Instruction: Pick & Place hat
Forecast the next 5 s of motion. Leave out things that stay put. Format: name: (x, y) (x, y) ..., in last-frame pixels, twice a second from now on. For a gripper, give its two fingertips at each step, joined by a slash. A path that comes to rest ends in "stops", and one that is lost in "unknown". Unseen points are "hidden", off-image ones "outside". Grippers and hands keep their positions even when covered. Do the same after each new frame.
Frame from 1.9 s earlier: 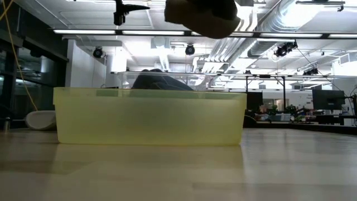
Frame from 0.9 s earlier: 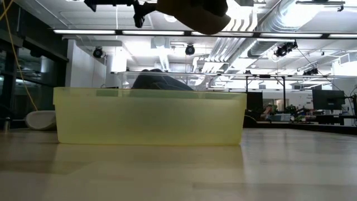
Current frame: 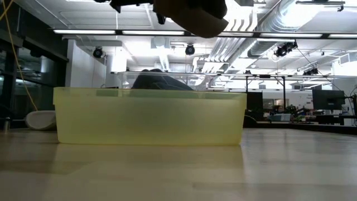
brown baseball cap: (189, 8) (187, 5) (187, 7) (187, 7) (187, 7) (184, 8) (173, 11) (165, 12) (163, 23) stops
robot's left gripper: outside (196, 4)/outside outside outside outside outside outside outside outside outside outside
robot's right gripper: (188, 0)/(188, 0) outside outside outside outside outside outside outside outside (209, 2)/(207, 20) (202, 3)/(196, 24)

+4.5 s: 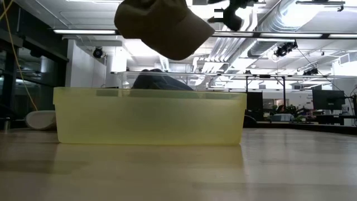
brown baseball cap: (162, 25) (164, 24) (166, 24) (168, 24) (166, 25) (165, 27) (168, 31) (177, 32) (188, 27) (192, 20) (179, 17)
robot's left gripper: outside outside outside outside outside (180, 4)/outside outside outside (130, 7)/outside (114, 14)/outside (109, 8)/outside
robot's right gripper: (209, 2)/(207, 20) (202, 3)/(196, 24) outside/(191, 21) (194, 6)/(192, 11) (192, 8)/(191, 8) (190, 14)/(190, 14) (190, 22)/(190, 22) (198, 27)/(198, 28) (205, 29)/(205, 29) (209, 19)/(209, 19) (196, 16)/(196, 16)

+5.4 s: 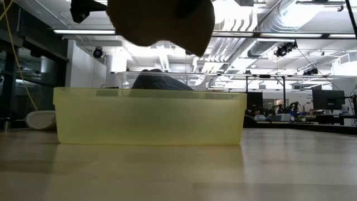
brown baseball cap: (161, 18) (172, 34) (175, 55) (156, 75) (145, 93) (144, 97) stops
translucent yellow plastic bin: (150, 117) (150, 117) (148, 117) (140, 117) stops
robot's left gripper: (109, 8)/outside (108, 7)/outside (108, 8)/outside (108, 8)/outside (108, 8)/outside (108, 8)/outside (97, 21)/outside (81, 50)/(93, 38) (88, 71)/(100, 64) (81, 83)/(96, 76) (66, 92)/(83, 89)
robot's right gripper: (182, 19)/(182, 19) (199, 38)/(199, 38) (201, 69)/(202, 68) (187, 82)/(187, 81) (175, 82)/(176, 80) (175, 55)/(175, 57) (178, 10)/(179, 15) (195, 13)/(198, 17) (217, 25)/(221, 29) (236, 43)/(236, 46) (239, 52)/(237, 55)

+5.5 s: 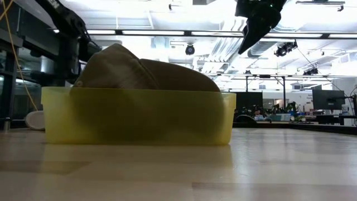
beige visor hat: (46, 120) (46, 120) (46, 120) (46, 120) hidden hidden hidden (60, 108) (65, 102) (70, 97) (79, 90)
robot's left gripper: (51, 103)/(76, 103) (56, 113)/(80, 112) (54, 114)/(80, 111) (46, 118)/(75, 116) (52, 117)/(71, 115) (58, 117)/(63, 116) (61, 116)/(61, 116) (61, 113)/(61, 113) (63, 101)/(63, 101) (65, 90)/(65, 90) (77, 84)/(77, 84)
robot's right gripper: (240, 52)/(238, 54) (242, 50)/(239, 53) (242, 51)/(240, 54) (242, 51)/(239, 53) (242, 51)/(239, 53) (242, 51)/(239, 53) (242, 51)/(239, 53) (242, 51)/(239, 53) (242, 51)/(239, 53) (239, 48)/(238, 52) (196, 18)/(199, 29)

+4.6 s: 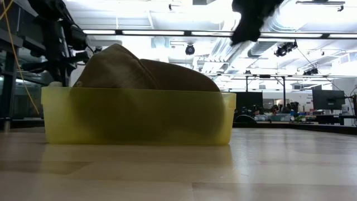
beige visor hat: (71, 96) (81, 88) (95, 75) (108, 62) (120, 50) (123, 39) (127, 28) (128, 26) (128, 25) (130, 26) (130, 29)
robot's left gripper: (65, 89)/(65, 89) (78, 83)/(78, 83) (85, 70)/(85, 70) (96, 58)/(96, 58) (106, 44)/(106, 44) (112, 29)/(112, 29) (114, 25)/(114, 25) (115, 22)/(115, 22) (115, 21)/(115, 21) (115, 20)/(115, 20) (115, 23)/(116, 10)
robot's right gripper: (230, 39)/(230, 46) (191, 18)/(194, 29) (167, 14)/(170, 27) (162, 19)/(166, 31) (157, 27)/(163, 37) (145, 20)/(152, 28) (139, 19)/(146, 26) (140, 17)/(148, 24) (142, 20)/(143, 21) (142, 21)/(143, 22) (141, 24)/(142, 24)

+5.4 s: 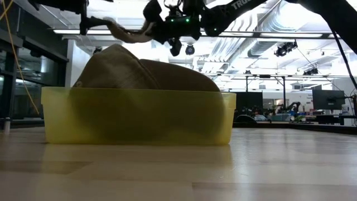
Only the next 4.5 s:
beige visor hat: (131, 31) (145, 29) (153, 22) (154, 16) (155, 14) (145, 25) (135, 35) (127, 46) (126, 58) (124, 70)
robot's left gripper: (113, 22)/(114, 2) (105, 14)/outside (87, 22)/(93, 4) (73, 18)/outside (65, 23)/(73, 4) stops
robot's right gripper: (147, 32)/(147, 33) (162, 30)/(162, 30) (174, 20)/(174, 21) (176, 9)/(176, 9) (180, 12)/(180, 13) (182, 3)/(182, 4) (166, 24)/(166, 24) (171, 52)/(172, 53) (172, 69)/(173, 69) (169, 78)/(169, 79)

